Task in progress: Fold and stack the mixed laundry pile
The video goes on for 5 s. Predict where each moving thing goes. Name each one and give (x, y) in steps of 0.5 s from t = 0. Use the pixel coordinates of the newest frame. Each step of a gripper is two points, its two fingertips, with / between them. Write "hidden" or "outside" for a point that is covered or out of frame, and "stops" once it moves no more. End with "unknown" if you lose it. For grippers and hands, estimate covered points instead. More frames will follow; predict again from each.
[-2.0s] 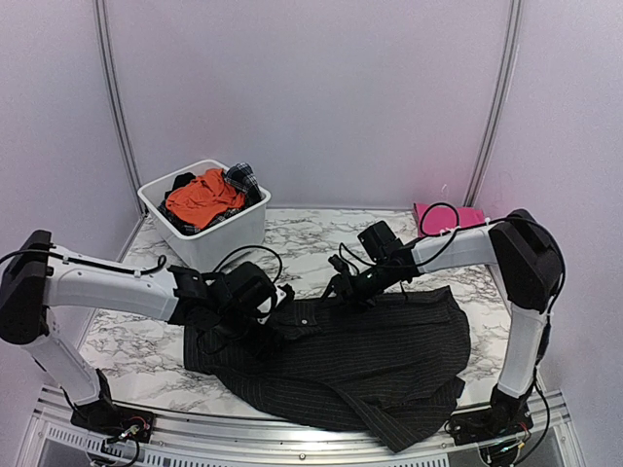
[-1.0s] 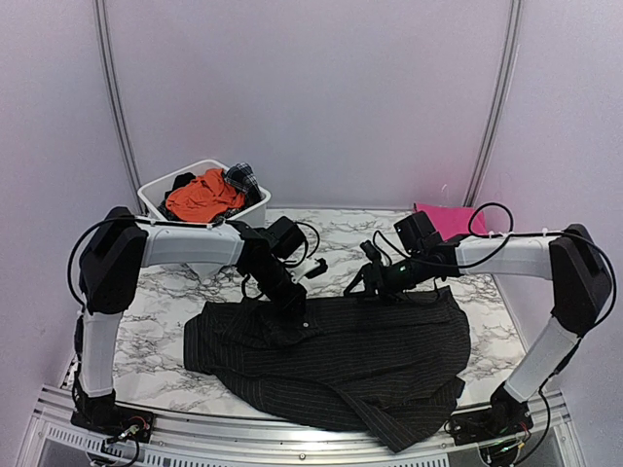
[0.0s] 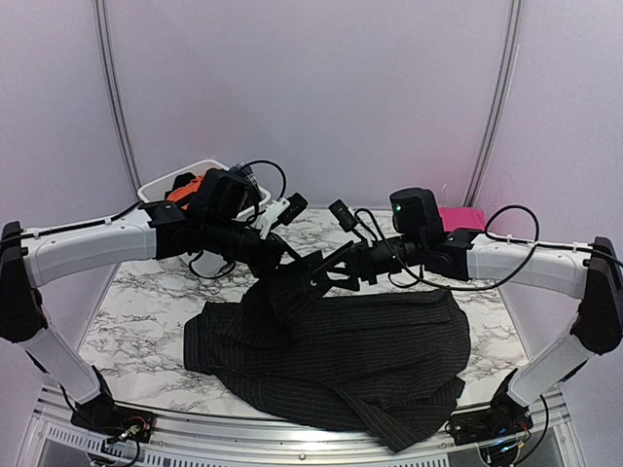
robot's left gripper: (306, 267)/(306, 267) (304, 262)/(304, 262) (303, 262)/(303, 262) (231, 235)/(260, 241) (224, 303)/(253, 308) (242, 346)/(254, 354) (229, 327)/(256, 341) (221, 310)/(249, 320) (222, 331)/(245, 340) (227, 335)/(239, 339) (226, 328)/(236, 331)
robot's right gripper: (314, 277)/(320, 267) (310, 271)/(317, 259) (310, 268)/(312, 263) (314, 257)/(314, 257) (303, 320)/(303, 320) (315, 311)/(315, 311) (343, 263)/(343, 263) (392, 259)/(392, 259) (415, 270)/(415, 270) (423, 297)/(423, 297) (422, 310)/(433, 314)

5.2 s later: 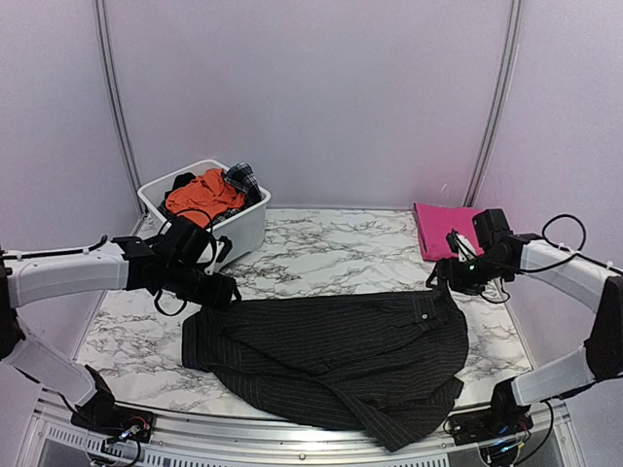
black pinstriped shirt: (344, 357) (331, 346) (316, 332) (315, 332) (315, 332) (315, 332) (306, 328) (304, 328) (308, 328) stops
robot's left gripper: (217, 295)/(241, 301) (214, 326)/(226, 329) (193, 288)/(211, 292) (264, 313)/(283, 332) (368, 334)/(384, 359) (386, 339)/(408, 371) (343, 318)/(373, 341) (302, 302)/(336, 311) (303, 291)/(338, 300) (280, 293)/(315, 303) (251, 299)/(287, 307)
robot's right gripper: (426, 285)/(448, 288) (399, 315)/(417, 318) (372, 270)/(388, 275) (393, 290)/(409, 294) (427, 302)/(443, 315) (413, 316)/(428, 332) (379, 277)/(392, 292) (374, 256)/(386, 266) (398, 303)/(417, 313) (400, 317)/(417, 329) (364, 245)/(376, 257)

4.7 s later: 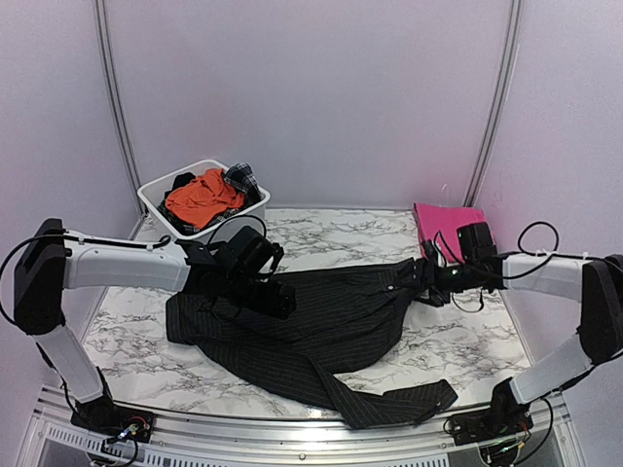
robot's left gripper: (259, 298)/(294, 307) (249, 296)/(285, 304) (242, 299)/(277, 306) (217, 323)/(247, 330) (274, 322)/(297, 349) (289, 365)/(294, 373) (258, 395)/(262, 404) (225, 296)/(259, 312) (221, 323)/(239, 327) (217, 288)/(242, 290) (194, 322)/(228, 306)
robot's right gripper: (393, 282)/(407, 295) (381, 253)/(394, 263) (424, 318)/(432, 325) (420, 339)/(428, 345) (405, 305)/(418, 311) (392, 338)/(405, 343) (381, 302)/(393, 308) (366, 290)/(378, 296) (366, 304)/(378, 310) (369, 280)/(385, 287) (422, 317)/(439, 332)

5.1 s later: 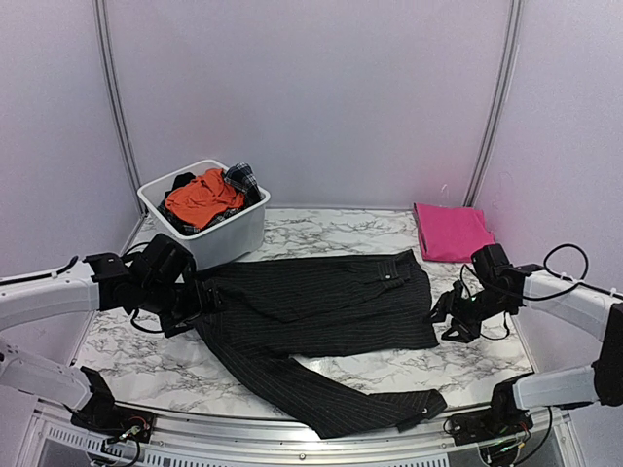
black pinstriped shirt: (308, 320) (308, 320) (307, 319) (307, 319) (305, 319) (303, 315) (301, 313) (299, 309) stops
robot's left gripper: (192, 325)/(226, 307) (186, 337)/(215, 313) (195, 348)/(218, 333) (203, 355)/(224, 341) (216, 356)/(220, 352) (202, 346)/(202, 346) (207, 332)/(207, 331) (200, 318)/(200, 318) (198, 294)/(198, 294) stops
robot's right gripper: (425, 320)/(441, 335) (433, 339)/(435, 341) (432, 327)/(432, 327) (434, 319)/(434, 319) (435, 312)/(435, 312) (450, 306)/(450, 306) (446, 291)/(446, 291) (442, 277)/(442, 277) (440, 270)/(440, 270) (437, 268)/(437, 268) (449, 273)/(449, 273)

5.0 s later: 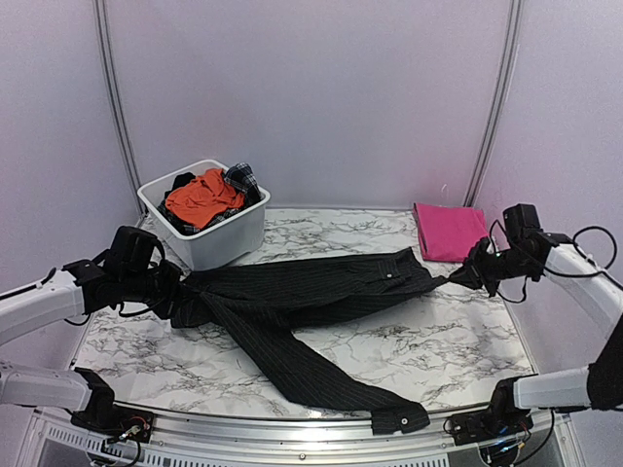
robot's left gripper: (198, 293)/(198, 293) (195, 339)/(195, 339) (200, 321)/(200, 321) (200, 295)/(200, 295) (187, 291)/(206, 260) (178, 313)/(200, 285) (177, 334)/(194, 313) (183, 332)/(185, 330) (166, 335)/(172, 329) (165, 320)/(192, 296) (188, 313)/(218, 293)
robot's right gripper: (450, 277)/(450, 277) (454, 339)/(454, 339) (457, 314)/(457, 314) (444, 281)/(444, 281) (435, 249)/(447, 265) (429, 290)/(444, 301) (429, 307)/(441, 315) (438, 309)/(438, 309) (442, 315)/(450, 320) (418, 277)/(434, 285) (388, 365)/(410, 363)

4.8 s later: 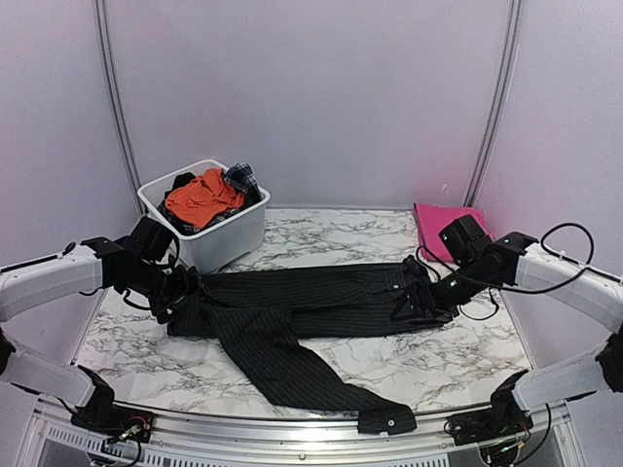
black pinstriped shirt: (302, 317) (302, 317) (300, 312) (300, 309) (302, 311) (301, 308) (302, 305) (302, 302) stops
robot's left gripper: (185, 315)/(211, 296) (189, 296)/(220, 276) (184, 278)/(216, 259) (228, 256)/(262, 259) (271, 321)/(297, 357) (280, 346)/(281, 347) (272, 277)/(293, 293) (271, 262)/(303, 286) (277, 266)/(306, 278) (292, 246)/(292, 246) (292, 247)/(292, 247)
robot's right gripper: (391, 319)/(410, 322) (391, 402)/(413, 392) (380, 393)/(380, 393) (338, 279)/(338, 279) (351, 313)/(351, 313) (362, 312)/(362, 312) (348, 298)/(348, 298) (323, 249)/(323, 249) (324, 231)/(324, 231) (325, 228)/(325, 228) (341, 176)/(343, 197)

